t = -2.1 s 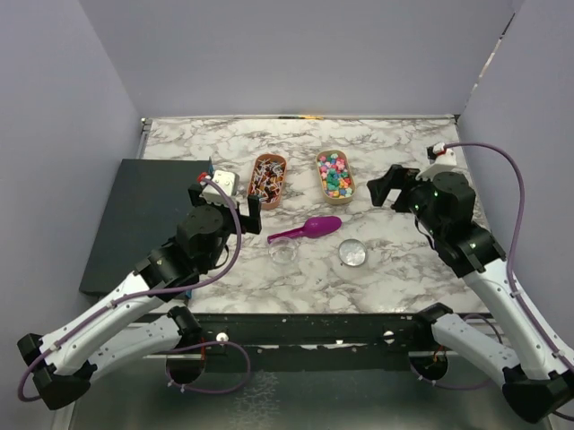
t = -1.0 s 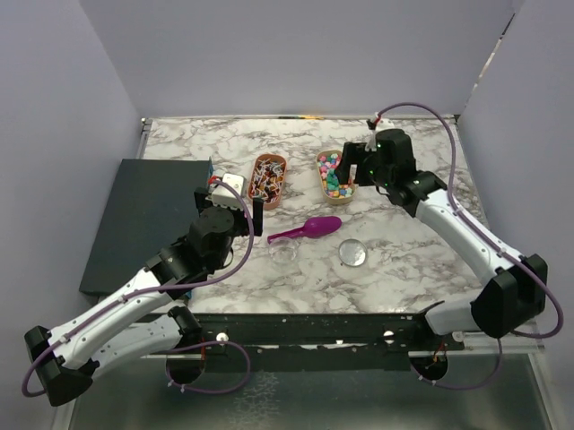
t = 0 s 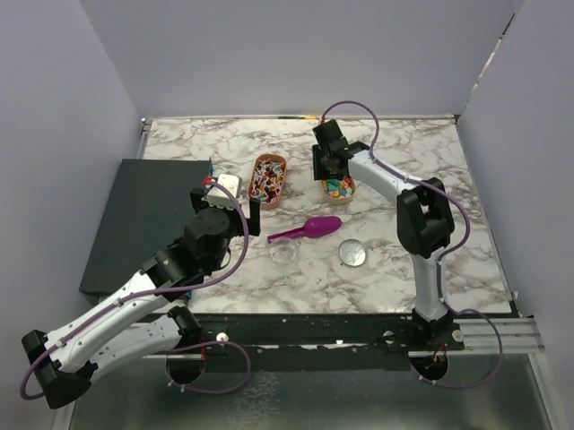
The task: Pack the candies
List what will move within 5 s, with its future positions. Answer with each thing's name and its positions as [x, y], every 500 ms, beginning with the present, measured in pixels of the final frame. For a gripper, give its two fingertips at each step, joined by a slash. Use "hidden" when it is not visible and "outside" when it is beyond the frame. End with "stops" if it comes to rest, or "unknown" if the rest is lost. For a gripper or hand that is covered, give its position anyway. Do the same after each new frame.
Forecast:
tan tray of colourful candies: [335, 176] [335, 176] [330, 180] [323, 187] stops
clear plastic jar: [283, 251] [283, 251] [283, 251] [283, 251] [283, 251] [283, 251] [283, 255] [282, 267] stops
robot's right gripper: [316, 177]/[325, 177] [321, 183]/[323, 183] [316, 187]/[316, 187] [304, 195]/[312, 194] [297, 190]/[309, 186] [287, 217]/[300, 207] [279, 235]/[293, 217] [282, 251]/[292, 230] [282, 247]/[291, 226] [283, 243]/[288, 233] [283, 232]/[285, 228]

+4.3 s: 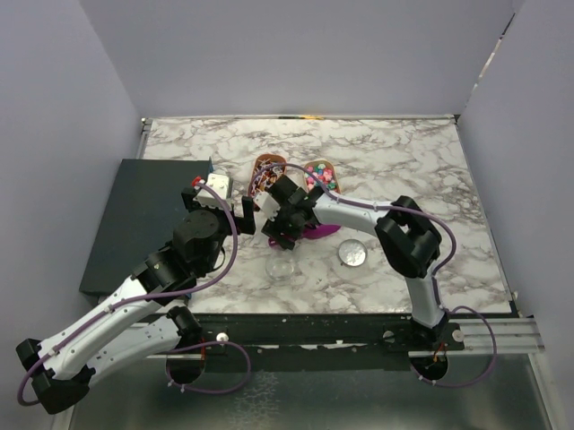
magenta plastic scoop: [309, 232] [311, 229] [313, 225] [328, 227] [367, 240] [394, 245] [399, 240] stops
robot's left gripper: [214, 195]/[252, 201] [215, 196]/[253, 202] [215, 196]/[252, 202] [214, 195]/[251, 201] [213, 195]/[251, 201] [211, 195]/[248, 200] [212, 195]/[249, 201] [214, 195]/[251, 202] [227, 198]/[263, 207] [248, 222]/[280, 228] [247, 259]/[273, 260]
robot's right gripper: [283, 246]/[291, 229] [284, 238]/[287, 234] [281, 223]/[285, 218] [305, 202]/[309, 198] [361, 208]/[367, 206] [394, 216]/[400, 216] [403, 217]/[409, 217] [399, 213]/[415, 216] [397, 184]/[417, 189] [371, 193]/[390, 194] [367, 200]/[386, 200]

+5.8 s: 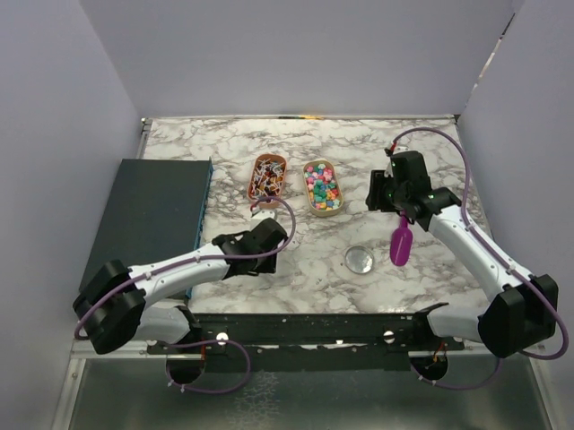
clear plastic jar: [282, 267] [288, 260] [296, 252] [304, 246] stops
robot's left gripper: [261, 263]/[273, 264] [271, 261]/[274, 261] [286, 243]/[286, 243] [292, 236]/[296, 238] [290, 219]/[307, 224] [253, 175]/[281, 178] [228, 160]/[255, 160] [231, 172]/[251, 172] [238, 177]/[251, 177] [246, 180]/[250, 180] [254, 184]/[254, 184]
robot's right gripper: [368, 201]/[382, 201] [367, 203]/[381, 203] [367, 202]/[380, 202] [366, 202]/[380, 202] [362, 202]/[376, 202] [353, 193]/[367, 193] [343, 181]/[357, 181] [340, 180]/[353, 181] [339, 184]/[350, 184] [337, 183]/[346, 184] [338, 190]/[347, 190]

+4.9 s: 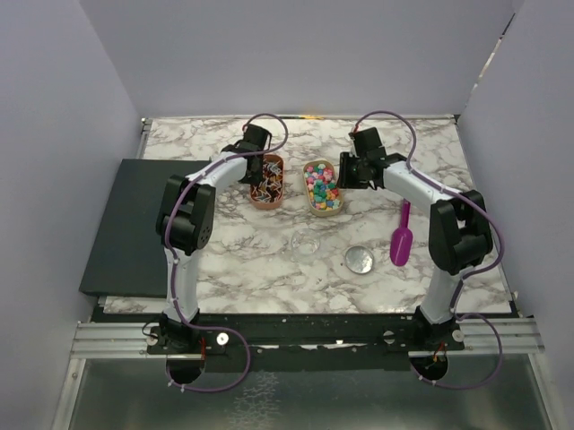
orange tray of lollipops: [267, 181] [280, 190] [287, 192] [292, 193] stops
magenta plastic scoop: [402, 236] [402, 236] [402, 236] [402, 236] [402, 236] [402, 236] [402, 236] [401, 236] [398, 229] [387, 205] [359, 192]
robot's left gripper: [252, 182]/[252, 182] [265, 191]/[266, 191] [270, 195]/[272, 195] [271, 199]/[280, 199] [264, 183]/[279, 183] [254, 186]/[279, 189] [248, 201]/[278, 206] [249, 198]/[280, 204] [248, 198]/[279, 204] [256, 199]/[286, 206] [281, 205]/[305, 210]
robot's right gripper: [337, 186]/[346, 186] [343, 195]/[352, 196] [351, 199]/[366, 200] [366, 198]/[385, 200] [376, 198]/[397, 201] [390, 205]/[414, 211] [398, 217]/[420, 225] [398, 218]/[413, 224] [404, 222]/[405, 222] [391, 187]/[394, 189] [362, 174]/[365, 176]

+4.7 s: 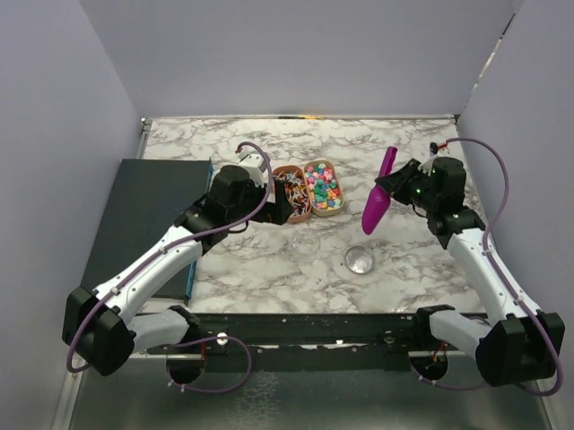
magenta plastic scoop: [378, 194] [345, 190] [327, 185] [320, 185] [322, 192] [311, 195] [310, 206] [316, 227] [317, 241] [317, 244] [322, 246]
robot's left gripper: [266, 202]/[294, 208] [292, 206]/[311, 211] [312, 207]/[320, 212] [318, 215]/[320, 216] [319, 219]/[319, 219] [306, 223]/[306, 223] [299, 243]/[299, 243] [294, 260]/[294, 260] [291, 269]/[291, 269] [288, 271]/[288, 271] [285, 272]/[285, 272]
robot's right gripper: [380, 181]/[382, 182] [346, 174]/[348, 175] [319, 172]/[320, 174] [317, 172]/[317, 173] [317, 177]/[320, 179] [333, 185]/[349, 179] [329, 203]/[345, 183] [332, 236]/[335, 205] [318, 254]/[316, 225] [317, 256]/[315, 235] [314, 256]/[313, 247]

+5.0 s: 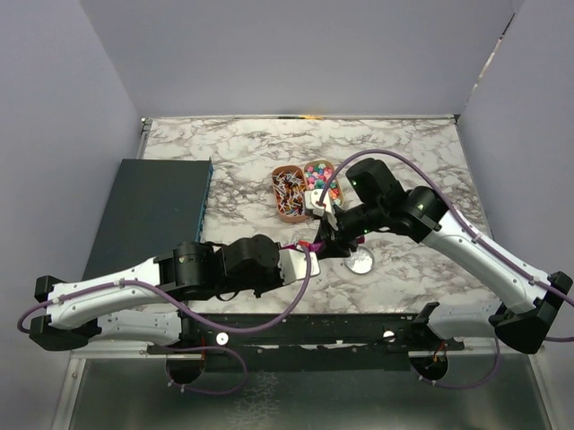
magenta plastic scoop: [322, 246] [326, 260] [329, 249] [335, 227] [341, 205] [344, 201] [340, 200] [337, 200] [335, 201] [332, 205] [334, 208]
robot's left gripper: [285, 272]/[285, 272] [281, 252]/[288, 272] [281, 226]/[303, 257] [257, 201]/[287, 219] [249, 202]/[278, 213] [240, 196]/[269, 205] stops
robot's right gripper: [314, 256]/[313, 247] [317, 261]/[317, 255] [326, 258]/[328, 252] [337, 221]/[341, 216] [345, 206]/[350, 204] [346, 202]/[352, 200] [341, 201]/[346, 200] [339, 205]/[344, 203] [334, 202]/[339, 200] [333, 209]/[337, 207] [334, 210]/[339, 208]

